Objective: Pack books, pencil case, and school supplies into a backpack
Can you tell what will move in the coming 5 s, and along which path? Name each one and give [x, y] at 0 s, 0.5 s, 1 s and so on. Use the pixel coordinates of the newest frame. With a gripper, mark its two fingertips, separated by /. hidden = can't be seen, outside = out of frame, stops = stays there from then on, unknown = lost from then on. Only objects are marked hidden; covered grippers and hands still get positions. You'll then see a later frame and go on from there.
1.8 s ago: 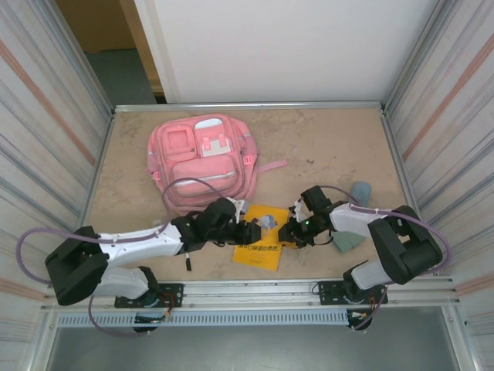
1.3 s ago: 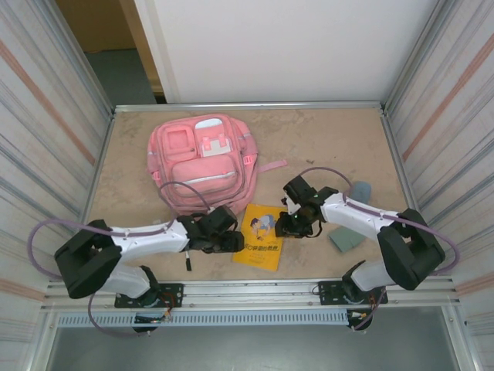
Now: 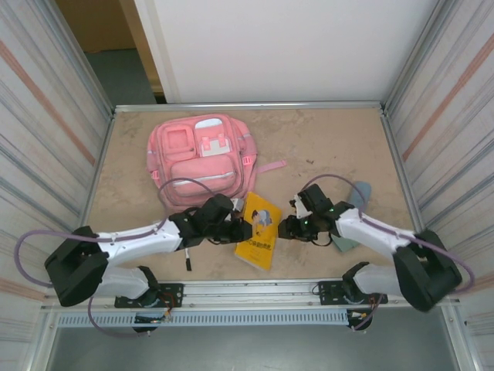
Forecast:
yellow book: [258, 230] [233, 190] [218, 174] [236, 171] [253, 167] [262, 174] [265, 187] [269, 201] [261, 206] [245, 182] [237, 162]
pink backpack: [202, 164] [202, 166] [202, 168] [202, 168] [202, 168] [205, 166] [210, 163] [214, 161] [217, 163] [224, 165] [224, 165]
robot's left gripper: [252, 233]/[254, 233] [219, 191]/[221, 189] [216, 181]/[217, 179] [220, 187]/[220, 185] [194, 207]/[204, 190] [173, 203]/[190, 189] [184, 187]/[186, 185] [191, 161]/[191, 161] [193, 153]/[193, 153] [203, 161]/[203, 161] [200, 169]/[212, 159]
robot's right gripper: [279, 236]/[287, 238] [271, 205]/[289, 207] [240, 197]/[253, 213] [237, 193]/[240, 197] [260, 184]/[261, 185] [283, 190]/[284, 191] [283, 199]/[285, 200] [280, 211]/[282, 212] [276, 217]/[277, 218] [260, 191]/[261, 192] [247, 170]/[248, 172]

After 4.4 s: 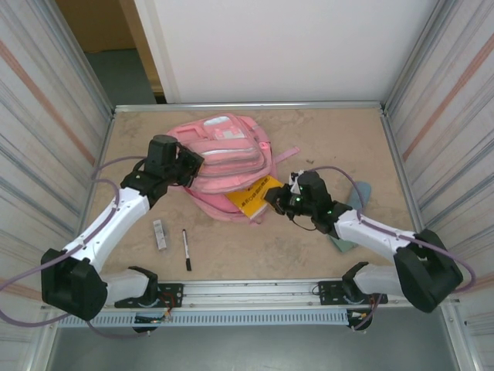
yellow book: [247, 187] [238, 162] [233, 162] [233, 162] [233, 162] [228, 166] [223, 162] hidden hidden hidden hidden
robot's left gripper: [204, 160]/[204, 160] [204, 169]/[211, 161] [208, 162]/[233, 176] [226, 170]/[242, 190] [237, 172]/[237, 172] [236, 149]/[236, 149] [235, 145]/[235, 146] [235, 149]/[235, 149] [232, 147]/[233, 147] stops
robot's right gripper: [262, 197]/[263, 199] [249, 170]/[250, 172] [245, 171]/[246, 172] [244, 170]/[245, 172] [244, 170]/[244, 172] [241, 178]/[242, 180] [230, 169]/[231, 171] [227, 163]/[228, 164] [231, 160]/[232, 162] [234, 157]/[235, 159] [226, 165]/[230, 171]

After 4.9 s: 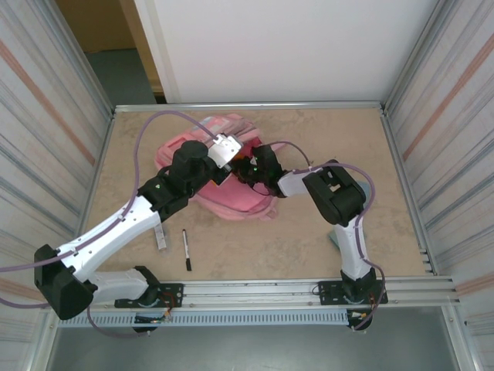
pink backpack: [218, 165] [219, 168] [221, 169] [219, 170] [220, 167] [223, 159] [226, 152] [230, 150] [234, 151] [238, 155] [242, 160]
robot's left gripper: [230, 148]/[231, 148] [233, 157]/[233, 157] [238, 175]/[238, 175] [217, 182]/[240, 192] [165, 198]/[187, 186] [182, 185]/[187, 182] [214, 203]/[226, 197] [180, 190]/[196, 177] [198, 179]/[198, 179] [211, 185]/[211, 185] [218, 195]/[218, 195]
robot's right gripper: [228, 168]/[229, 170] [233, 164]/[240, 173] [262, 171]/[273, 179] [281, 188]/[297, 189] [244, 214]/[260, 208] [246, 215]/[262, 210] [278, 184]/[295, 183] [258, 199]/[276, 193] [241, 208]/[259, 202] [231, 215]/[248, 212] [220, 208]/[235, 205]

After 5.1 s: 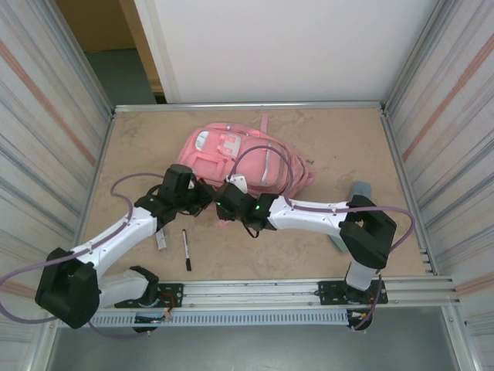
pink backpack: [242, 162] [242, 162] [235, 164] [238, 167] [240, 169] [239, 169] [237, 169] [235, 168] [232, 166] [230, 171] [224, 176]
robot's left gripper: [218, 194]/[218, 194] [217, 195]/[217, 195] [208, 193]/[208, 193] [210, 196]/[210, 196] [216, 203]/[216, 203] [216, 202]/[216, 202] [201, 197]/[201, 197] [196, 191]/[196, 191] [187, 182]/[187, 182] [181, 200]/[190, 185] [191, 233]/[202, 219]
robot's right gripper: [223, 205]/[238, 203] [235, 203]/[237, 203] [251, 209]/[251, 209] [232, 225]/[243, 222] [227, 212]/[240, 209] [235, 208]/[236, 208] [246, 212]/[247, 212] [259, 209]/[260, 209] [273, 216]/[274, 216] [259, 225]/[260, 225] [225, 229]/[226, 228]

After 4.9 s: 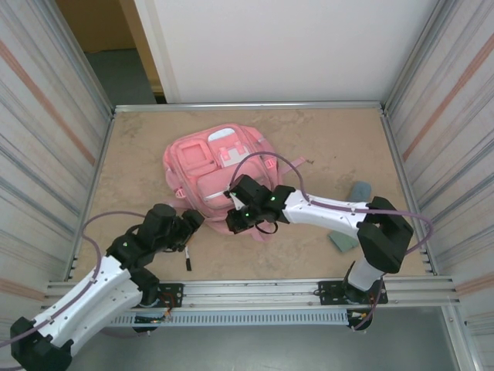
pink backpack: [223, 176] [226, 173] [228, 170] [234, 168] [240, 167] [239, 169] stops
robot's left gripper: [192, 233]/[203, 219] [202, 223]/[204, 220] [193, 207]/[193, 207] [189, 174]/[197, 167] [193, 210]/[208, 199] [205, 216]/[211, 212] [200, 207]/[200, 207] [191, 202]/[191, 202] [190, 207]/[198, 200] [193, 203]/[206, 196] [200, 200]/[213, 192]
robot's right gripper: [229, 226]/[230, 226] [223, 235]/[223, 234] [250, 225]/[251, 225] [248, 212]/[248, 212] [219, 219]/[220, 219] [218, 224]/[218, 224] [247, 225]/[248, 225] [281, 204]/[281, 204] [291, 198]/[301, 199] [305, 183]/[320, 185] [302, 180]/[320, 181]

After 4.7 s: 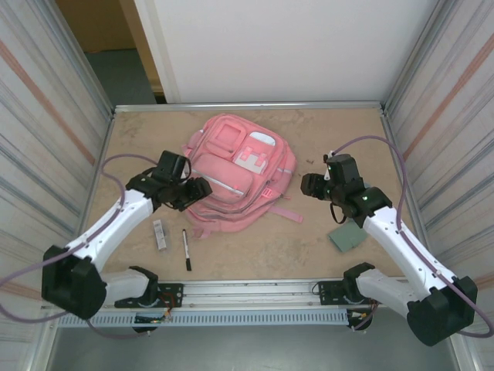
robot's left gripper: [196, 200]/[209, 192] [203, 193]/[214, 185] [209, 189]/[211, 187] [206, 175]/[206, 174] [206, 175]/[206, 174] [205, 174]/[206, 174] [206, 175]/[207, 175] [208, 176]/[209, 176] [209, 176]/[209, 176] [211, 175]/[211, 174] [214, 178]/[215, 178]
robot's right gripper: [306, 182]/[322, 184] [289, 185]/[305, 182] [280, 182]/[295, 177] [266, 183]/[276, 177] [267, 195]/[274, 188] [267, 190]/[268, 189] [269, 197]/[273, 192] [271, 195]/[274, 189] [272, 186]/[273, 184] [274, 182]/[275, 181] [266, 204]/[266, 204]

